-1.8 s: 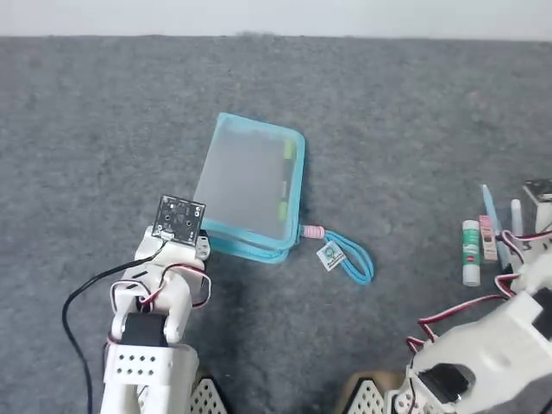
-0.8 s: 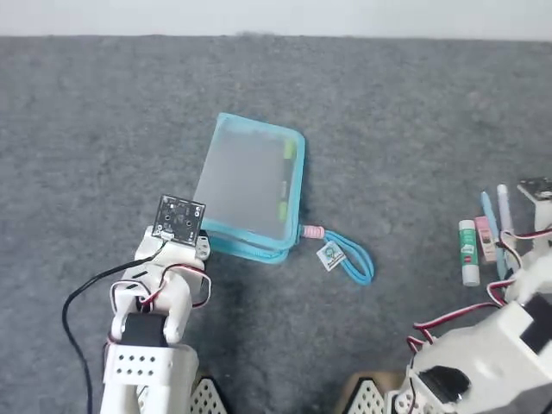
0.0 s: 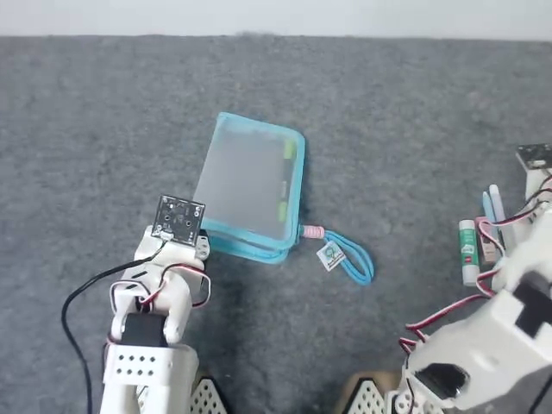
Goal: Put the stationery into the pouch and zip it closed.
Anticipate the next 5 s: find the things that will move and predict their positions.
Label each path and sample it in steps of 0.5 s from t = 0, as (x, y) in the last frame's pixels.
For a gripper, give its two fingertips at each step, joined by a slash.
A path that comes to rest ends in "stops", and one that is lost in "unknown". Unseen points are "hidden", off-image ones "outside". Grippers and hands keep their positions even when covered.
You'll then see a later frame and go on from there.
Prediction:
translucent blue zip pouch: (251, 187) (251, 187) (251, 187) (250, 186) (250, 186) (250, 183) (254, 181) (254, 176) (257, 172) (256, 168) (260, 166)
white pastel pen: (504, 224) (509, 223) (470, 228) (432, 232) (345, 249) (320, 267) (304, 272) (302, 224) hidden hidden hidden
green and black pen: (285, 180) (285, 180) (285, 180) (285, 179) (286, 178) (287, 176) (290, 174) (289, 169) hidden hidden hidden
left gripper: (198, 229)/(203, 231) (198, 229)/(203, 231) (196, 226)/(201, 228) (194, 224)/(199, 226) (192, 222)/(197, 224) (192, 219)/(197, 220) (197, 217)/(202, 219) (204, 216)/(210, 217) (220, 217)/(225, 219) (230, 218)/(235, 221) (224, 216)/(229, 218)
right gripper: (505, 245)/(518, 238) (511, 245)/(521, 240) (474, 251)/(484, 246) (438, 257)/(448, 252) (360, 271)/(368, 264) (339, 287)/(345, 279) (324, 288)/(330, 280) (310, 239)/(318, 231) (294, 207)/(303, 199) (278, 185)/(288, 177) (273, 179)/(294, 164)

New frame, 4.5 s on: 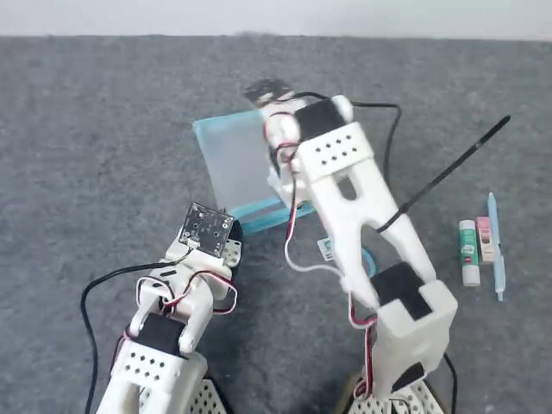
translucent blue zip pouch: (256, 168) (260, 166) (260, 176) (266, 189) (265, 190) (265, 190) (265, 189) (266, 188) (266, 187) (266, 186) (261, 180)
white pastel pen: hidden hidden (283, 180) (279, 194) (286, 195) (286, 195) (287, 195) (288, 195) (290, 194) (291, 193) (281, 180)
light blue pen: (497, 247) (497, 247) (497, 247) hidden (497, 247) (497, 247) (499, 240) (464, 238) (403, 240) (341, 242) (310, 228)
green and black pen: hidden hidden (292, 166) (296, 173) (297, 175) (297, 175) (297, 175) hidden hidden hidden hidden
left gripper: (230, 218)/(235, 221) (224, 216)/(229, 218) (216, 217)/(221, 220) (216, 233)/(222, 235) (218, 235)/(223, 237) (218, 235)/(223, 237) (219, 235)/(224, 237) (219, 234)/(225, 236) (220, 232)/(225, 235) (221, 231)/(226, 233) (219, 228)/(224, 230)
right gripper: (278, 185)/(288, 177) (273, 179)/(294, 164) (367, 200)/(387, 190) (451, 240)/(472, 231) (490, 250)/(511, 241) (497, 257)/(518, 246) (499, 256)/(514, 249) (464, 254)/(473, 248) (401, 251)/(410, 244) (338, 247)/(346, 240) (301, 228)/(309, 221)

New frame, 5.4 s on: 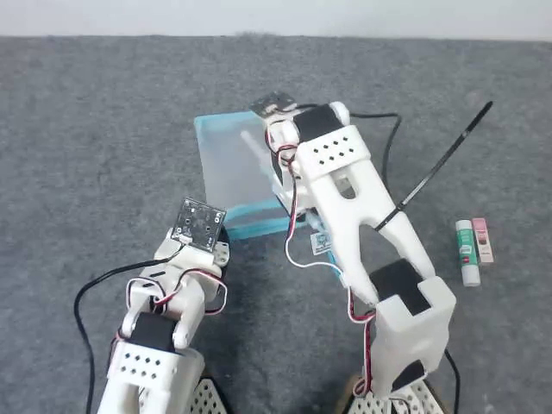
translucent blue zip pouch: (254, 173) (245, 164) (248, 162) (262, 182) (258, 188) (250, 193) (248, 193) (249, 191) (250, 191) stops
white pastel pen: (267, 162) (223, 155) (226, 155) (239, 167) (241, 168) (244, 170) (249, 166) (250, 165) stops
light blue pen: (301, 210) (268, 191) (268, 190) (255, 209) (254, 207) (256, 204) (257, 201) (259, 199) (259, 199) (263, 198) (263, 198)
pink eraser: (482, 241) (482, 241) (482, 241) (482, 241) (482, 241) hidden hidden hidden hidden (461, 250) (461, 250)
green and white glue stick: (467, 253) (467, 253) (467, 253) (467, 253) hidden hidden hidden (467, 253) (467, 253) (436, 257) (445, 257)
green and black pen: hidden hidden hidden hidden (280, 173) (280, 181) (282, 184) (283, 181) stops
left gripper: (217, 224)/(223, 227) (217, 224)/(223, 227) (217, 224)/(223, 227) (220, 228)/(225, 230) (211, 230)/(216, 232) (199, 232)/(204, 235) (199, 235)/(204, 237) (200, 235)/(205, 237) (200, 235)/(205, 237) (205, 235)/(210, 238) (205, 235)/(210, 238)
right gripper: (285, 205)/(292, 198) (265, 195)/(273, 187) (263, 188)/(283, 173) (292, 190)/(313, 175) (387, 214)/(409, 204) (441, 253)/(462, 245) (451, 253)/(473, 244) (473, 238)/(493, 228) (479, 246)/(499, 235) (471, 253)/(494, 241) (460, 241)/(484, 231)

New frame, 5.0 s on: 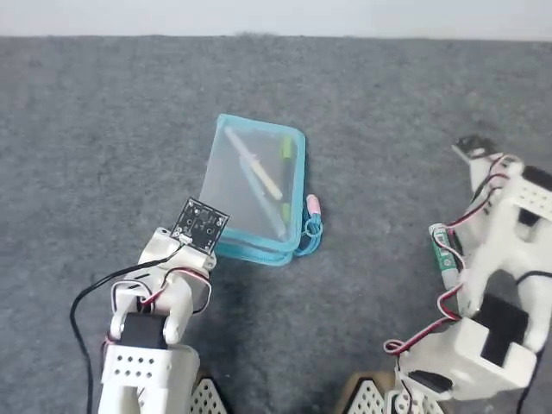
translucent blue zip pouch: (254, 190) (254, 190) (254, 190) (260, 186) (267, 185) (269, 182) (256, 173) (256, 173) (266, 180) (272, 184) (272, 184)
white pastel pen: (254, 163) (254, 163) (254, 163) (259, 160) (261, 159) (258, 158) (239, 154) (241, 153) (255, 157) (264, 159) (264, 159)
light blue pen: (263, 198) (263, 198) (263, 198) (271, 193) (274, 188) (274, 183) (260, 176) (261, 176) (271, 180) (277, 182) (277, 182)
pink eraser: (461, 250) (461, 250) hidden (364, 244) hidden hidden hidden (258, 180) stops
green and black pen: (286, 179) (286, 179) (286, 179) (293, 175) (298, 172) (302, 170) hidden hidden hidden (304, 170) (304, 170)
left gripper: (205, 235)/(210, 238) (206, 235)/(211, 238) (206, 235)/(211, 238) (213, 231)/(218, 234) (227, 232)/(232, 235) (238, 233)/(243, 235) (236, 231)/(242, 234) stops
right gripper: (460, 241)/(484, 231) (455, 256)/(481, 245) (453, 260)/(476, 250) (366, 255)/(376, 246) (321, 240)/(331, 231) (281, 222)/(291, 213) (267, 195)/(278, 185) (281, 199)/(300, 185) (379, 231)/(401, 220) (438, 253)/(461, 244) (437, 263)/(460, 254)

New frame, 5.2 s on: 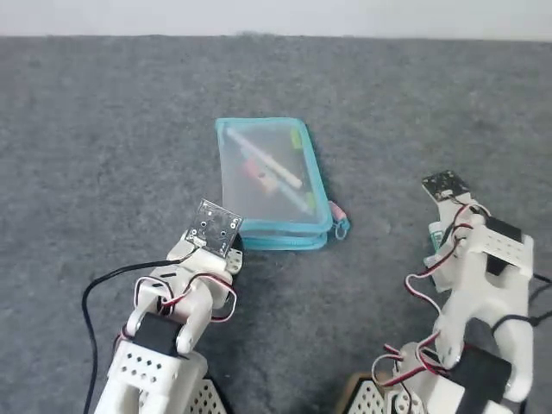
translucent blue zip pouch: (272, 184) (272, 184) (272, 184) (272, 184) (272, 184) (262, 181) (251, 178) (257, 180) (257, 178) (258, 176) (263, 179)
white pastel pen: (264, 159) (264, 159) (264, 159) (264, 159) (264, 159) (249, 157) (236, 155) (250, 156) (251, 154) (251, 153) (260, 156)
light blue pen: (277, 182) (277, 182) (277, 182) (277, 182) (277, 182) hidden hidden (263, 178) (263, 177) (263, 176) (268, 179)
pink eraser: (260, 177) (260, 177) (260, 177) (260, 177) (260, 177) hidden (237, 174) (242, 169) (240, 167) (239, 165) (244, 163)
green and white glue stick: (445, 257) (445, 257) (435, 260) (359, 261) (293, 254) (281, 228) hidden (279, 193) (277, 189) stops
green and black pen: (304, 170) (304, 170) (304, 170) (304, 170) (304, 170) (290, 164) (277, 159) (289, 162) (289, 161) (289, 160) (295, 166)
right gripper: (437, 267)/(460, 258) (436, 269)/(459, 260) (430, 272)/(446, 265) (357, 273)/(371, 262) (294, 265)/(305, 251) (266, 227)/(279, 213) (271, 216)/(287, 200) (301, 224)/(319, 208) (297, 227)/(314, 213) (293, 231)/(308, 218) (295, 242)/(308, 232)

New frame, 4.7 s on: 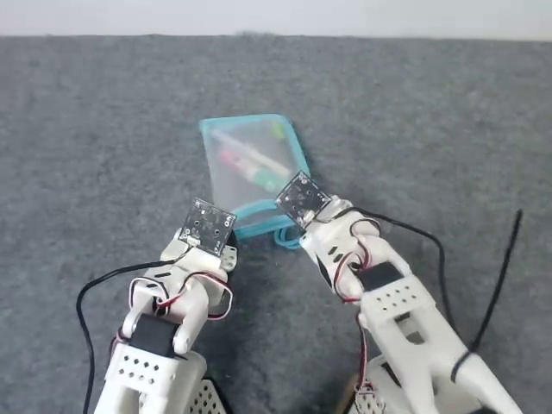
translucent blue zip pouch: (258, 175) (266, 182) (274, 190) (260, 185) (246, 181) (231, 177) (231, 177) (231, 177) (231, 177) (239, 180) (257, 187)
white pastel pen: (251, 153) (265, 158) (279, 163) (262, 158) (246, 154) (229, 149) (229, 149) (229, 149) (229, 149) (239, 155) (266, 169)
light blue pen: (263, 175) (271, 182) (279, 190) (265, 185) (250, 179) (236, 174) (236, 174) (236, 174) (236, 174) (244, 177) (262, 185)
pink eraser: (238, 164) (248, 162) (259, 160) (242, 158) (225, 155) (209, 152) (209, 152) (209, 152) (209, 152) (219, 156) (244, 167)
green and white glue stick: (275, 184) (278, 190) (280, 197) (267, 192) (254, 187) (241, 183) (241, 183) (241, 183) (241, 183) (244, 187) (253, 196)
green and black pen: (289, 160) (299, 171) (309, 182) (294, 176) (279, 170) (264, 164) (264, 164) (264, 164) (264, 164) (272, 170) (291, 185)
left gripper: (227, 227)/(232, 229) (223, 226)/(228, 229) (219, 225)/(224, 228) (208, 223)/(213, 225) (196, 221)/(201, 222) (185, 218)/(190, 219) stops
right gripper: (292, 232)/(306, 220) (298, 248)/(309, 239) (304, 264)/(311, 259) (297, 261)/(306, 254) (290, 258)/(300, 250) (283, 254)/(294, 246) (278, 251)/(292, 240) (276, 247)/(289, 237) (277, 244)/(286, 237) (270, 244)/(277, 238) (254, 247)/(260, 241)

